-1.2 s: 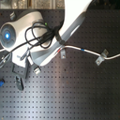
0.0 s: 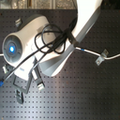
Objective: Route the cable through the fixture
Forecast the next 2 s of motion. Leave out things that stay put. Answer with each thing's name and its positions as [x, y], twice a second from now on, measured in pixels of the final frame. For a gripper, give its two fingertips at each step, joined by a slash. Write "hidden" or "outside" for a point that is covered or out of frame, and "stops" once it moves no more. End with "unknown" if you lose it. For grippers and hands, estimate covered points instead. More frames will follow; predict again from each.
robot's right gripper: [36, 57]/[36, 56] [34, 54]/[34, 53] [30, 49]/[30, 48] [28, 46]/[29, 45] [30, 50]/[30, 49]

